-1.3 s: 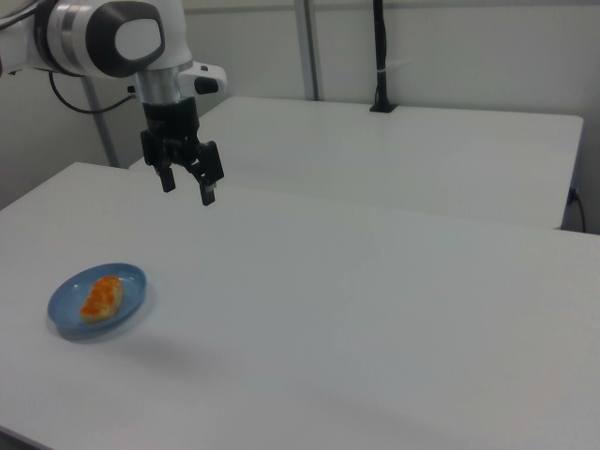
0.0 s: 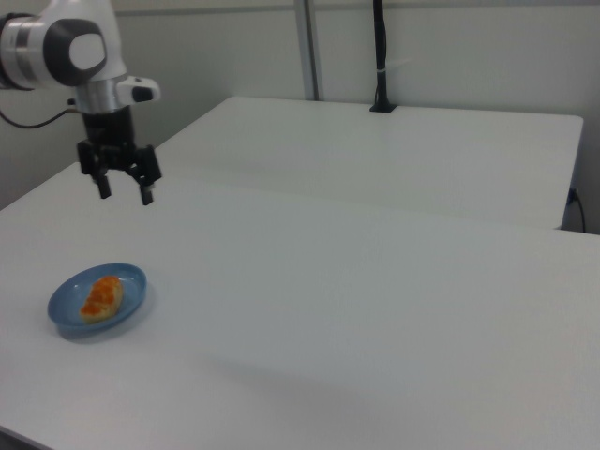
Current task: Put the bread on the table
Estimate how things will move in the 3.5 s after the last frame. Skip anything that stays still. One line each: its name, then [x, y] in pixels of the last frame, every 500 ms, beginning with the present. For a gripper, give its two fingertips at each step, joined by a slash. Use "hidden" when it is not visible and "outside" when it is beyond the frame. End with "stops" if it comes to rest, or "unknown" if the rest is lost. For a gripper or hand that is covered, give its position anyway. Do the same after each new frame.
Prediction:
bread roll with orange top: [101, 299] [101, 299] [99, 301] [120, 306] [160, 315] [200, 324] stops
gripper: [149, 203]/[111, 197] [115, 244]/[77, 241] [118, 294]/[86, 295] [115, 283]/[97, 283] [179, 276]/[159, 276] [220, 318]/[197, 317] [231, 298]/[193, 297] [210, 193]/[170, 190]

